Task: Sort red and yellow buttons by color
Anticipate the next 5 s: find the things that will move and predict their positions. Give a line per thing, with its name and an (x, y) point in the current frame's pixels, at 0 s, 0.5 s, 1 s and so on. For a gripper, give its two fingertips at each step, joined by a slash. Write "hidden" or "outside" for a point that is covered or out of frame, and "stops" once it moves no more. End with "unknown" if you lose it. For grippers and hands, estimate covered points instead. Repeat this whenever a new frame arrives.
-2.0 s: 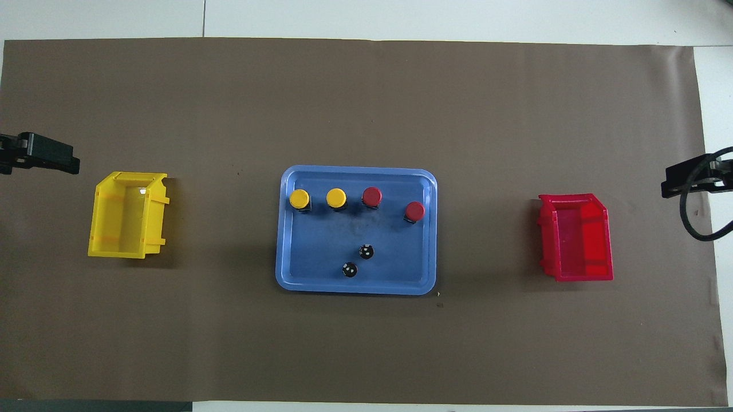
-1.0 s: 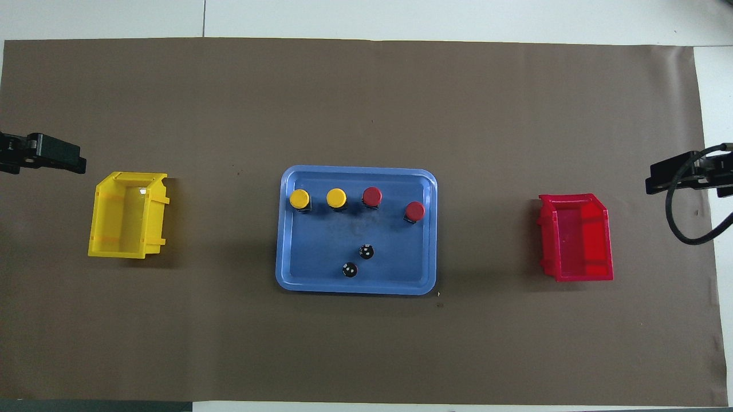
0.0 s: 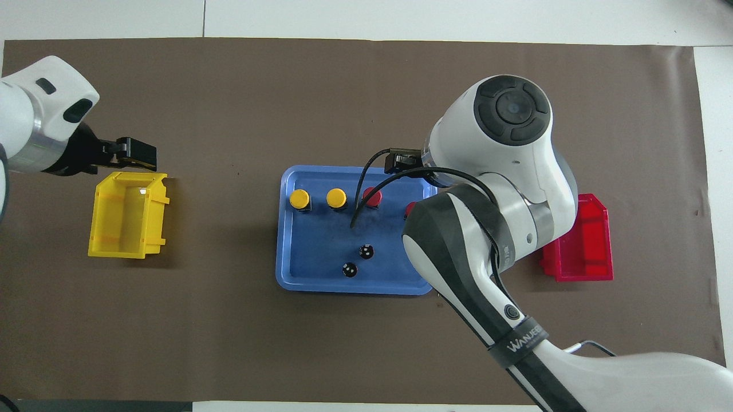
yellow button: (300, 200) (300, 200) (300, 200) (300, 200) (300, 200) (300, 200) (300, 200) (299, 199) (220, 195) (115, 193) (113, 207)
red button: (413, 212) (413, 212) (413, 212) (413, 212) hidden hidden hidden hidden hidden (584, 232) (580, 242)
robot's left gripper: (147, 162)/(92, 165) (213, 174)/(162, 179) (260, 188)/(213, 192) (292, 188)/(247, 194) (307, 190)/(264, 197) (312, 193)/(276, 200) (310, 194)/(284, 199) (303, 191)/(286, 195) (228, 184)/(207, 190) (104, 186)/(81, 189) (112, 201)/(91, 202)
robot's right gripper: (449, 179)/(401, 173) (437, 200)/(401, 196) (433, 204)/(403, 200) (423, 210)/(394, 208) (422, 211)/(398, 210) (420, 206)/(402, 205) (454, 185)/(434, 184) (561, 184)/(540, 187) (601, 211)/(583, 215) (595, 230)/(578, 236) (592, 240)/(575, 245)

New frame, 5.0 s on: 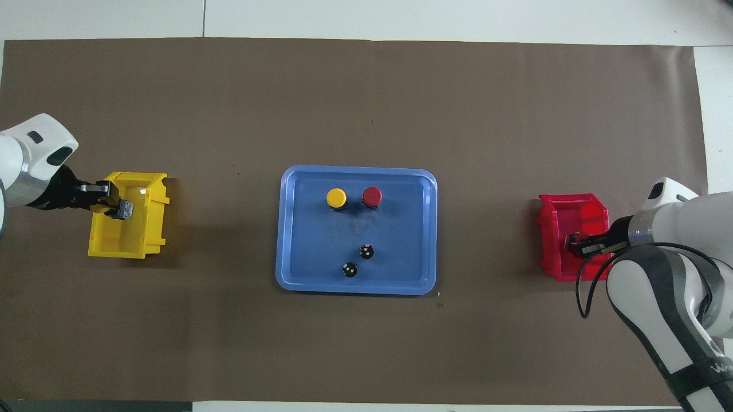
yellow button: (113, 208) (111, 224) (118, 231) (120, 236) (121, 236) (121, 236) (121, 236) (121, 236) hidden hidden hidden
robot's left gripper: (112, 201)/(91, 203) (110, 218)/(91, 219) (121, 224)/(102, 226) (125, 230)/(106, 231) (126, 230)/(107, 231) (128, 227)/(104, 229) (113, 212)/(82, 213) (123, 210)/(72, 212) (208, 201)/(157, 210) (234, 197)/(186, 206) (235, 194)/(186, 204)
robot's right gripper: (591, 240)/(574, 245) (589, 244)/(573, 249) (594, 243)/(569, 251) (594, 242)/(569, 250) (602, 230)/(576, 239) (533, 199)/(502, 204) (426, 175)/(391, 174) (389, 179)/(359, 177) (389, 184)/(362, 182) (388, 188)/(362, 187) (385, 193)/(361, 193)

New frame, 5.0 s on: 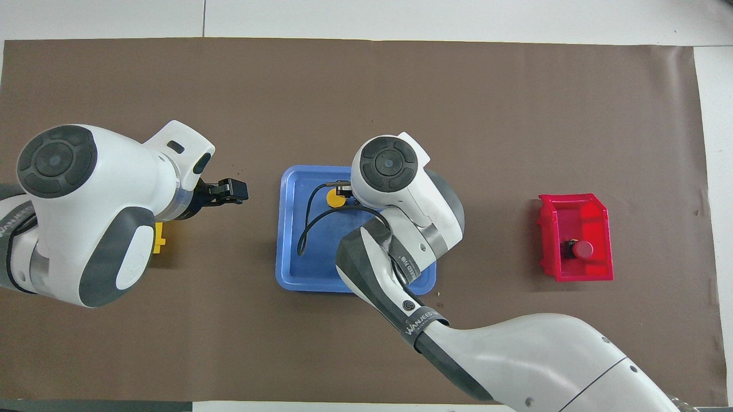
yellow button: (337, 199) (337, 199) (337, 199) (337, 199) (337, 199) (337, 199) (337, 199) (320, 193) (249, 182) (147, 169) (111, 170)
red button: hidden hidden hidden (537, 173) (585, 192) (585, 210) (579, 216) (572, 221) stops
robot's left gripper: (235, 194)/(186, 204) (236, 193)/(188, 203) (262, 181)/(215, 191) (332, 181)/(288, 190) (350, 185)/(309, 195) (347, 187)/(315, 196) (345, 188)/(322, 195) (330, 183)/(312, 188) (245, 171)/(224, 176) (140, 159)/(118, 162) (105, 156)/(84, 160)
robot's right gripper: (385, 193)/(361, 193) (383, 193)/(365, 193) (430, 166)/(409, 167) (563, 168)/(541, 171) (591, 186)/(571, 190) (596, 203)/(577, 207) (590, 209)/(572, 213) (585, 212)/(567, 216) (589, 212)/(562, 218) (591, 210)/(564, 217) (598, 206)/(569, 214)

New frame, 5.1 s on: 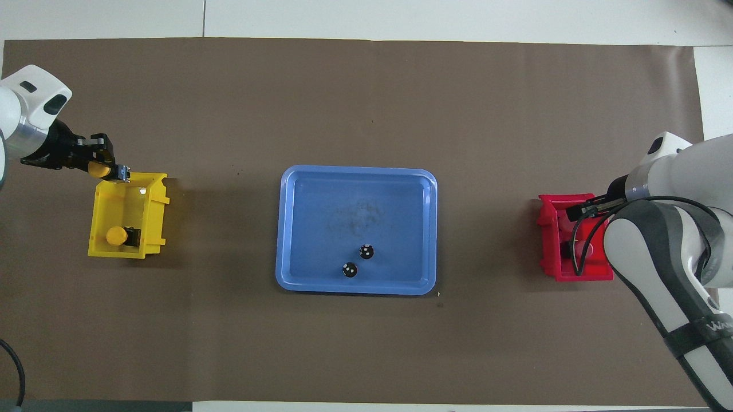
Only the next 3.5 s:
yellow button: (108, 171) (116, 186) (123, 197) stops
robot's left gripper: (106, 160)/(86, 164) (117, 179)/(98, 182) (125, 191)/(106, 194) (127, 192)/(108, 195) (129, 185)/(98, 190) (100, 165)/(49, 172) (80, 167)/(22, 171) (78, 165)/(18, 168)
robot's right gripper: (602, 204)/(572, 212) (638, 182)/(590, 194) (698, 178)/(638, 186) (727, 180)/(664, 186) outside/(677, 182) outside/(677, 182) outside/(673, 183) outside/(669, 184)

